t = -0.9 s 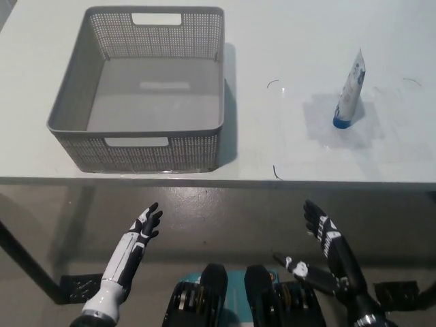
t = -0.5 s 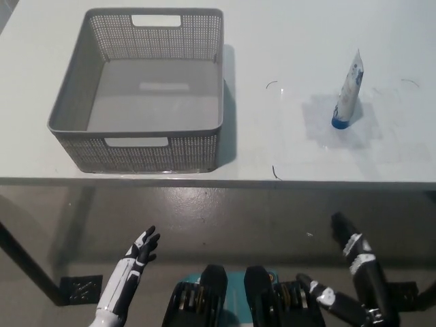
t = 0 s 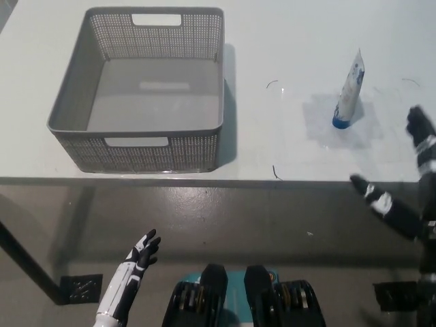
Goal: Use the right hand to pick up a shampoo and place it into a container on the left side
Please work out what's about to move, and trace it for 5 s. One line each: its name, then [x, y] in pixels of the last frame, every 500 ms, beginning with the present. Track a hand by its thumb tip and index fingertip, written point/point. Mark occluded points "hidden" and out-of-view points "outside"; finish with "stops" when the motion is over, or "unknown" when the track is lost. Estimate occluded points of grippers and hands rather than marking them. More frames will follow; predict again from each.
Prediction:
white shampoo tube with blue cap: [350, 92] [350, 92] [350, 92] [350, 92] [351, 93] [353, 97] [344, 78] [282, 23] [193, 15] [145, 40] [157, 74]
left hand: [139, 245]/[155, 230] [138, 263]/[154, 247] [141, 264]/[157, 248] [143, 263]/[159, 247] [144, 258]/[161, 242] [145, 251]/[162, 233] [145, 250]/[162, 232] [146, 251]/[163, 233] [148, 250]/[165, 233] [151, 249]/[169, 232] [153, 245]/[171, 228]
right hand: [352, 177]/[417, 107] [349, 114]/[404, 68] [340, 92]/[390, 60] [330, 76]/[375, 54] [321, 76]/[358, 60] [336, 82]/[336, 64] [341, 70]/[344, 51] outside outside [118, 28]/[121, 0] [136, 51]/[135, 25]

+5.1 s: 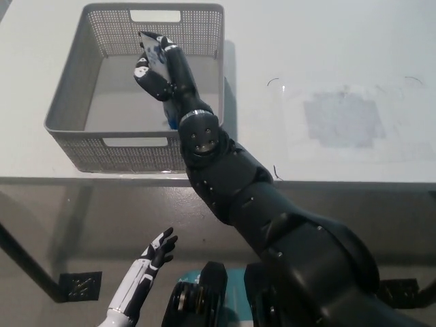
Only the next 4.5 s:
white shampoo tube with blue cap: [162, 81] [157, 117] [136, 130] stops
left hand: [154, 245]/[172, 228] [155, 240]/[174, 223] [157, 238]/[176, 221] [157, 239]/[176, 223] [154, 263]/[171, 247] [146, 288]/[162, 272] [143, 285]/[159, 269] [141, 267]/[158, 251] [149, 259]/[166, 243] [153, 259]/[170, 243]
right hand: [142, 59]/[140, 33] [136, 54]/[159, 30] [134, 45]/[171, 14] outside [296, 123]/[347, 69] [302, 252]/[346, 201] [303, 296]/[340, 244] [312, 294]/[348, 248] [318, 294]/[355, 249] [318, 295]/[356, 249]

